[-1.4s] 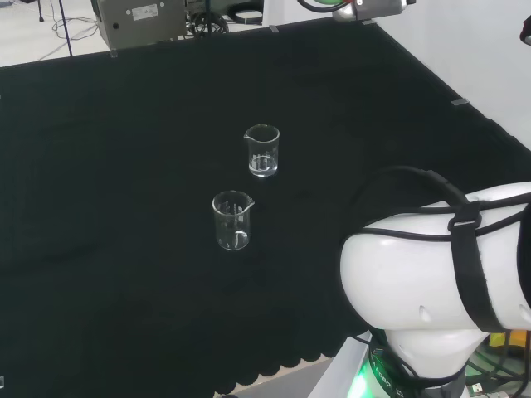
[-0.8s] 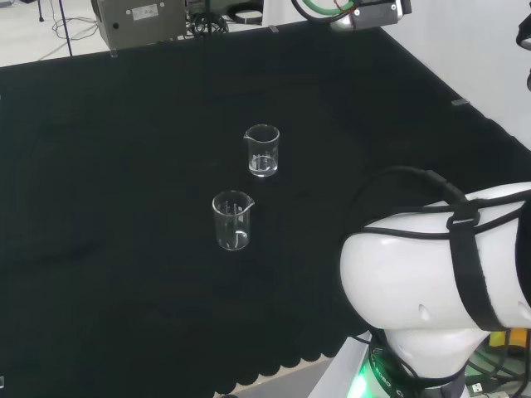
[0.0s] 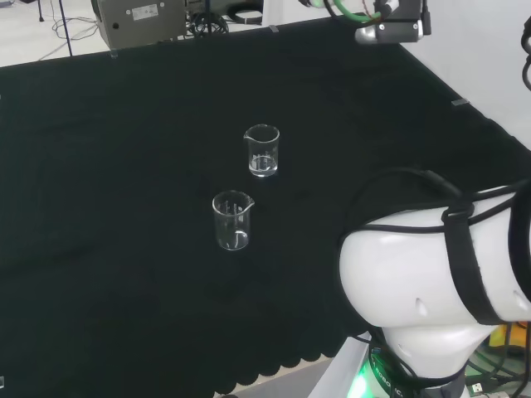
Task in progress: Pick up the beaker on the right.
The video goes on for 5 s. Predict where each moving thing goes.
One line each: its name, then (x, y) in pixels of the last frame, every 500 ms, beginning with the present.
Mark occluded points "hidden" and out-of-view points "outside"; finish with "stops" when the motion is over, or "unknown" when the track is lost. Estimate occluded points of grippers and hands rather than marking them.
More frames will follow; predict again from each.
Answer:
robot's hand: outside (323, 13) (320, 62) (315, 65) (289, 80) (298, 95) (287, 117) (281, 127) (279, 129) (269, 132) (267, 131)

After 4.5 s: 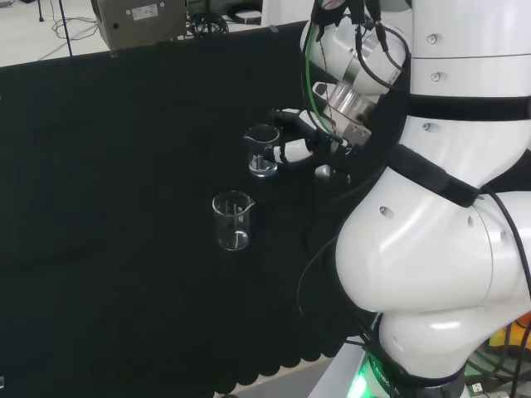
glass beaker with clear liquid: (262, 151) (262, 151) (262, 151) (260, 152) (258, 152) (256, 153) (256, 153) (256, 153) (256, 153) (251, 158) (260, 127)
robot's hand: (269, 132) (267, 131) (261, 131) (247, 138) (260, 140) (258, 138) (254, 142) (246, 143) (246, 146) (241, 149) (247, 117)

